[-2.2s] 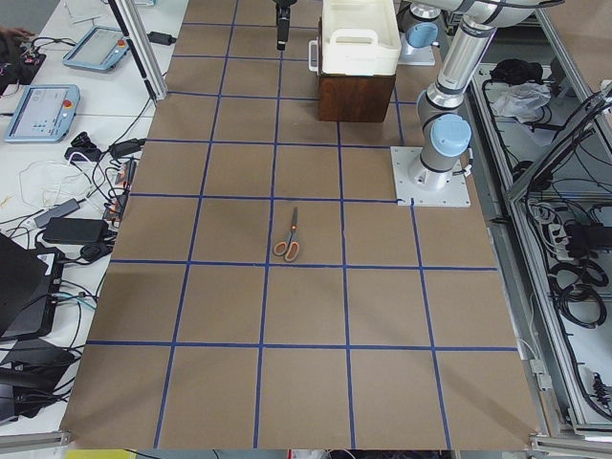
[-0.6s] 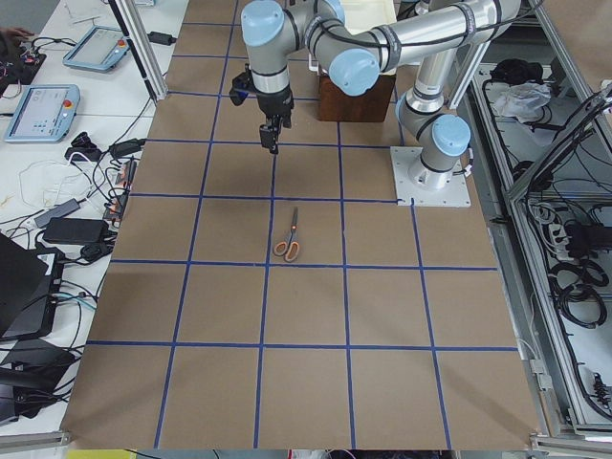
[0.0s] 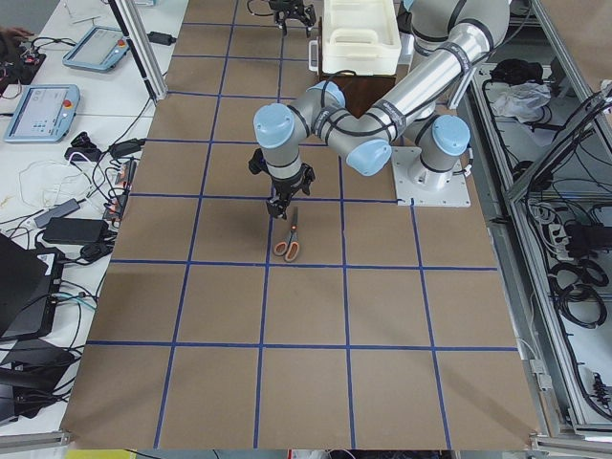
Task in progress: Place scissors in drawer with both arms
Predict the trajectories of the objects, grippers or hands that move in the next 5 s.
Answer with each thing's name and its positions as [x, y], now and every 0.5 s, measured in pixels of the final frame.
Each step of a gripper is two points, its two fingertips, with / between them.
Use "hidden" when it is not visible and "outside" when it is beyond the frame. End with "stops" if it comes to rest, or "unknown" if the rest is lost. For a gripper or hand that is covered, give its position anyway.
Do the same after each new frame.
robot's left gripper: [285, 217]/[305, 195] [270, 233]/[297, 220] [269, 231]/[297, 224] [272, 232]/[299, 231] [277, 234]/[303, 235] [278, 236]/[305, 236] [278, 235]/[303, 236] [279, 234]/[299, 236] stops
robot's right gripper: [308, 39]/[286, 38] [309, 52]/[286, 55] [308, 56]/[286, 62] [310, 55]/[289, 61] [311, 56]/[291, 62] [312, 59]/[293, 65] [309, 56]/[289, 62] [309, 52]/[289, 58] [314, 53]/[293, 60] [315, 55]/[295, 62] [313, 59]/[294, 65]

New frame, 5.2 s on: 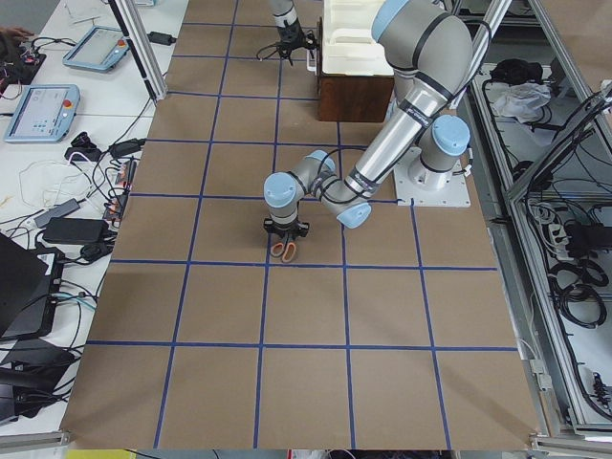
orange-handled scissors: [286, 238] [278, 240] [266, 224] [253, 207] [259, 162] [266, 117] [272, 89] [275, 78] [279, 68] [280, 65] [282, 62]
wooden drawer with white handle: [338, 61] [335, 61] [328, 62] [320, 62] [310, 63] [300, 63] stops
robot's left gripper: [282, 236]/[294, 237] [276, 237]/[285, 238] [266, 229]/[275, 231] [249, 199]/[260, 200] [245, 156]/[255, 158] [260, 114]/[270, 115] [270, 85]/[280, 86] [273, 73]/[283, 73] [276, 69]/[286, 68] stops
robot's right gripper: [313, 60]/[293, 67] [309, 63]/[295, 67] [302, 64]/[294, 66] [290, 61]/[283, 62] [282, 59]/[274, 60] [275, 61]/[268, 62] [271, 61]/[263, 62] [266, 59]/[259, 60] [261, 60]/[254, 61] [261, 55]/[251, 55] [274, 14]/[254, 12]

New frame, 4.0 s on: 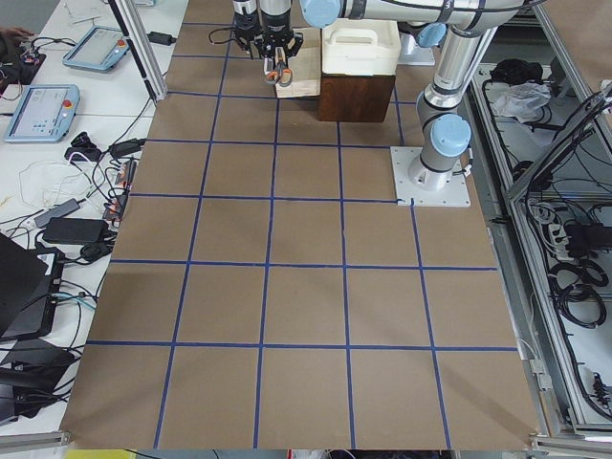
orange-handled scissors: [279, 68] [280, 65] [282, 62] [282, 58] [284, 55] [289, 55] [292, 56] [294, 57] [297, 60] [298, 63] [300, 67]
robot's left gripper: [276, 69]/[286, 68] [277, 66]/[287, 65] [277, 65]/[286, 64] [277, 58]/[287, 57] [280, 55]/[288, 54] [285, 58]/[293, 56] [290, 58]/[298, 56] [293, 59]/[301, 58] [297, 60]/[304, 59] [298, 62]/[306, 60] [295, 61]/[310, 59]
robot's right gripper: [262, 60]/[254, 61] [261, 55]/[251, 56] [274, 14]/[254, 12] outside outside outside outside outside outside outside outside

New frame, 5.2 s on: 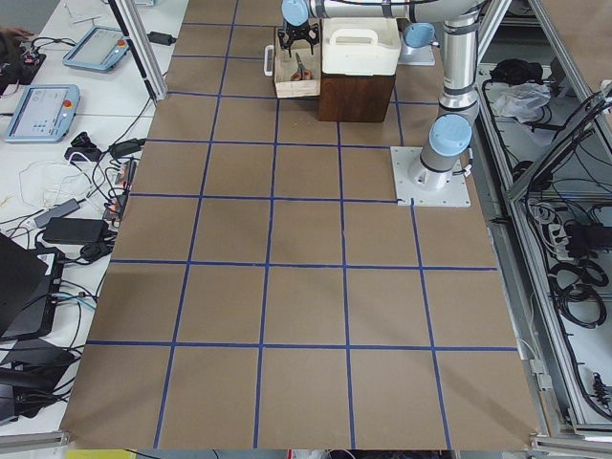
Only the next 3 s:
robot's left gripper: [291, 57]/[311, 54] [277, 41]/[298, 38] [274, 39]/[299, 29] [284, 47]/[295, 29] [286, 61]/[289, 42] [289, 69]/[289, 50] [289, 70]/[289, 52]

